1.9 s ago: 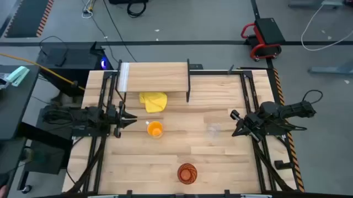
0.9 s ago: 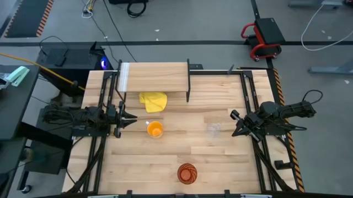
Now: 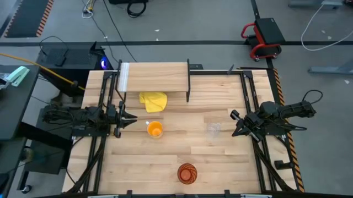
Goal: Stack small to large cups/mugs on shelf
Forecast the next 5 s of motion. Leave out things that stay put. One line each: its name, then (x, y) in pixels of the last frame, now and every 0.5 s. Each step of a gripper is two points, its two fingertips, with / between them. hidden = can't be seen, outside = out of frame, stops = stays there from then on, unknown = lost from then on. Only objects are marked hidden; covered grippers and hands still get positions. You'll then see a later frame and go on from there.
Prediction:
robot's left gripper: (137, 118)/(137, 121) (137, 118)/(137, 120) (137, 117)/(136, 120) (135, 115)/(135, 118) (135, 115)/(135, 118) (135, 115)/(135, 118) (135, 115)/(135, 118) (127, 109)/(126, 112) (137, 105)/(137, 108) (145, 97)/(146, 100) (148, 103)/(149, 105)
robot's right gripper: (232, 136)/(232, 136) (232, 136)/(232, 136) (233, 136)/(232, 136) (240, 131)/(239, 130) (250, 119)/(249, 119) (241, 109)/(240, 108) (225, 109)/(224, 107) (221, 110)/(220, 108) (220, 112)/(219, 109) (219, 115)/(218, 113) (219, 117)/(219, 115)

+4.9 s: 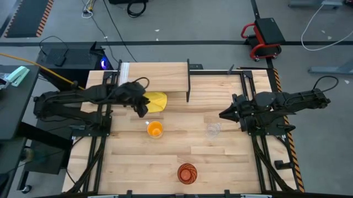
white mug with orange interior: (155, 129) (155, 129) (155, 129) (155, 129) (155, 129) (153, 131) (151, 135) (149, 138) (147, 144) (146, 149) (147, 150)
robot's left gripper: (148, 100)/(150, 102) (149, 114)/(151, 117) (149, 119)/(151, 121) (149, 122)/(151, 124) (150, 122)/(151, 124) (150, 123)/(150, 124) (147, 124)/(147, 125) (144, 130)/(145, 130) (141, 138)/(142, 139) (139, 143)/(139, 144) (139, 142)/(140, 144)

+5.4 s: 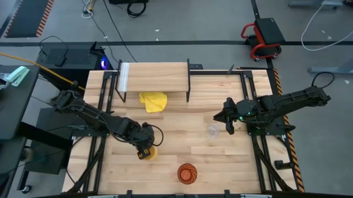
white mug with orange interior: (148, 152) (146, 151) (143, 151) stops
robot's left gripper: (144, 143)/(145, 144) (141, 142)/(141, 143) (138, 143)/(138, 145) (138, 143)/(139, 145) (138, 142)/(139, 145) (138, 141)/(140, 144) (136, 141)/(138, 144) (143, 140)/(145, 143) (153, 123)/(154, 126) (153, 119)/(155, 122) (153, 119)/(155, 122)
robot's right gripper: (213, 120)/(214, 118) (213, 120)/(214, 118) (213, 120)/(213, 118) (213, 120)/(213, 118) (213, 120)/(213, 118) (213, 120)/(213, 118) (213, 120)/(213, 118) (214, 121)/(214, 119) (216, 121)/(217, 119) (218, 120)/(219, 119) (225, 121)/(226, 119)

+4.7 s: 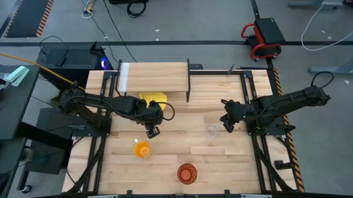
tall amber tumbler: (187, 173) (187, 173) (187, 173) (187, 173) (187, 173) (187, 173) (187, 173) (186, 173) (181, 169) (174, 164) (170, 160)
robot's right gripper: (221, 120)/(221, 119) (226, 122)/(227, 121) (229, 132)/(230, 131) (227, 134)/(228, 133) (220, 159)/(220, 157) (213, 176)/(213, 175) (200, 171)/(200, 171) (197, 183)/(197, 183) (188, 177)/(188, 177) (182, 167)/(182, 167) (176, 154)/(176, 154)

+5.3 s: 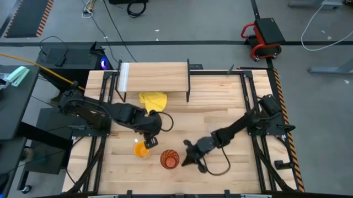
tall amber tumbler: (169, 160) (169, 159) (169, 159) (166, 158) (165, 157) (164, 157) (163, 156) (162, 154) (161, 152) (160, 149) (161, 138)
robot's left gripper: (153, 130)/(155, 134) (156, 141)/(157, 145) (158, 144)/(159, 148) (158, 145)/(159, 149) (159, 145)/(160, 148) (159, 146)/(159, 150) (158, 145)/(159, 149) (158, 146)/(158, 150) (159, 145)/(159, 147) (160, 141)/(160, 142) (159, 132)/(159, 132)
robot's right gripper: (183, 167)/(183, 167) (181, 171)/(181, 171) (173, 173)/(173, 173) (171, 169)/(171, 169) (170, 169)/(170, 169) (170, 168)/(170, 168) (169, 166)/(169, 166) (168, 164)/(168, 164) (169, 164)/(169, 164) (172, 162)/(172, 162) (182, 155)/(182, 155)

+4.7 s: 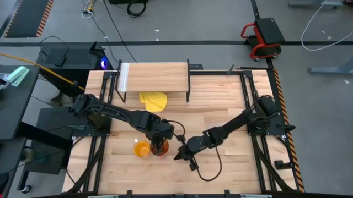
tall amber tumbler: (159, 147) (162, 133) (159, 108) (154, 86) (149, 66) (143, 62) (138, 67) (130, 70) stops
robot's left gripper: (158, 139)/(158, 139) (162, 125)/(162, 126) (155, 99)/(156, 100) (149, 80)/(149, 80) (142, 60)/(142, 60) (135, 57)/(135, 57) (131, 61)/(131, 61) (122, 65)/(122, 65) (121, 64)/(122, 65) stops
robot's right gripper: (175, 160)/(175, 160) (183, 154)/(183, 154) (189, 149)/(189, 149) (189, 149)/(189, 149) (189, 149)/(189, 149) (189, 146)/(189, 146) stops

